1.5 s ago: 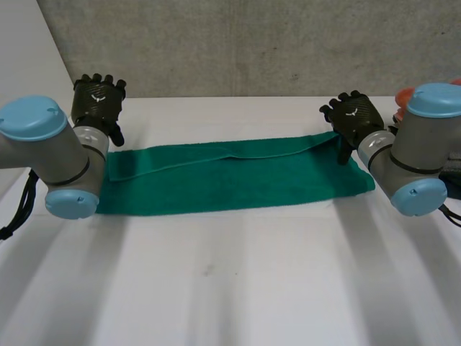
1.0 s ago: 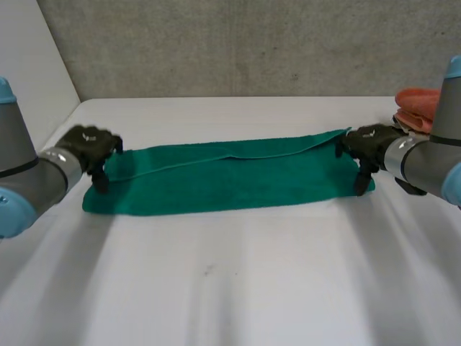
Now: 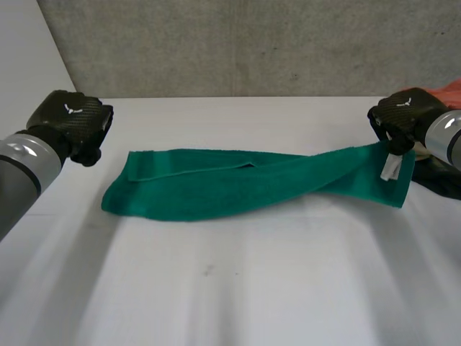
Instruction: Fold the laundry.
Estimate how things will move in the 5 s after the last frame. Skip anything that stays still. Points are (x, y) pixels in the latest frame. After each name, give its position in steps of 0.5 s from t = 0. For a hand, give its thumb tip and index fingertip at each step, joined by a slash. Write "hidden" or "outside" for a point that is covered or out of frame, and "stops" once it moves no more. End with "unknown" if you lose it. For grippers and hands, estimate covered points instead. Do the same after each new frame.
green towel: (256, 182) (248, 181) (241, 180) (237, 179) (240, 178) (249, 195) (264, 222) (248, 210) (232, 198) (226, 193) (235, 199)
left robot hand: (92, 161)/(104, 136) (104, 181)/(118, 151) (116, 200)/(132, 166) (124, 205)/(140, 172) (127, 189)/(139, 163) (117, 188)/(128, 165) (99, 197)/(110, 173) (103, 201)/(114, 176) (108, 204)/(119, 178) (110, 202)/(119, 177) (107, 194)/(115, 170)
right robot hand: (396, 152)/(382, 138) (387, 168)/(370, 146) (377, 183)/(357, 155) (369, 190)/(348, 160) (362, 184)/(342, 159) (376, 182)/(357, 163) (404, 183)/(385, 171) (388, 191)/(370, 176) (373, 199)/(354, 181) (366, 200)/(349, 183) (375, 192)/(357, 178)

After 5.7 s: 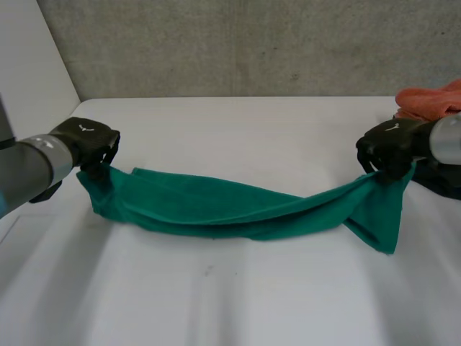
green towel: (249, 207) (238, 163) (231, 178) (232, 184) (243, 197) (233, 109) (225, 120) (228, 166) (230, 164) (235, 174) (249, 211)
left robot hand: (102, 182)/(109, 161) (107, 122)/(112, 101) (119, 155)/(124, 136) (119, 171)/(124, 151) (111, 196)/(119, 178) (100, 116)/(104, 97) (109, 150)/(115, 122) (118, 213)/(132, 182) (118, 218)/(135, 191) (117, 210)/(133, 189) (92, 259)/(107, 240)
right robot hand: (386, 181)/(370, 171) (370, 146)/(358, 131) (353, 196)/(340, 177) (362, 197)/(344, 183) (390, 199)/(369, 188) (384, 106)/(370, 95) (370, 141)/(355, 122) (357, 204)/(339, 181) (355, 209)/(338, 186) (368, 224)/(349, 203) (418, 270)/(392, 258)

